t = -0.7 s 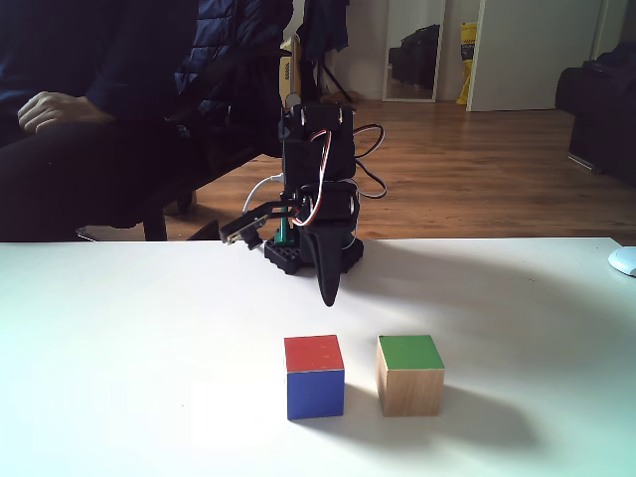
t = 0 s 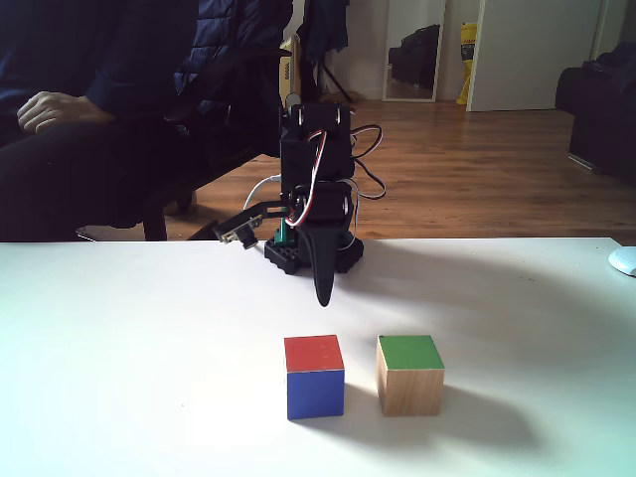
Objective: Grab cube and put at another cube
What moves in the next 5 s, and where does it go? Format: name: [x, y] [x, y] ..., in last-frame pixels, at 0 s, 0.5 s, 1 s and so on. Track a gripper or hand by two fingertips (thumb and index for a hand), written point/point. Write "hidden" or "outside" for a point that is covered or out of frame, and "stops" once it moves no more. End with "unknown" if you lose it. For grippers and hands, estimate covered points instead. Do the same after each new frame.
wooden cube with green top: [409, 375] [409, 375] [409, 375] [409, 375] [409, 375] [408, 373] [412, 375] [364, 336] [315, 297] [305, 305] [318, 319]
black robot gripper: [324, 305]/[324, 300] [363, 268]/[353, 277] [393, 278]/[378, 282] [415, 331]/[400, 310] [417, 376]/[404, 347] [411, 401]/[405, 366] [414, 400]/[408, 367] [361, 357]/[363, 327] [308, 314]/[317, 287] [297, 324]/[308, 296] [311, 338]/[320, 309]

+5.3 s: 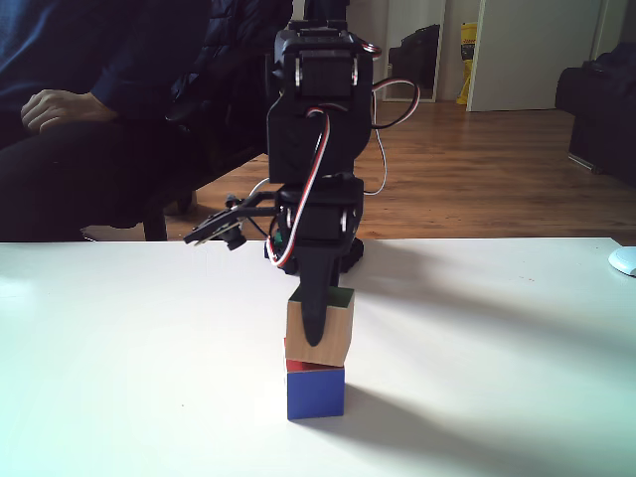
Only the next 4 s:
black robot gripper: [313, 345]/[322, 315] [301, 365]/[319, 325] [298, 349]/[320, 310] [339, 193]/[291, 180] [343, 226]/[307, 213] [346, 281]/[336, 277] [334, 304]/[332, 299] stops
human hand: [31, 101]/[24, 124] [31, 101]/[24, 124] [31, 101]/[24, 124] [32, 100]/[25, 123] [33, 100]/[25, 123] [29, 99]/[22, 123] [19, 96]/[15, 121] outside outside

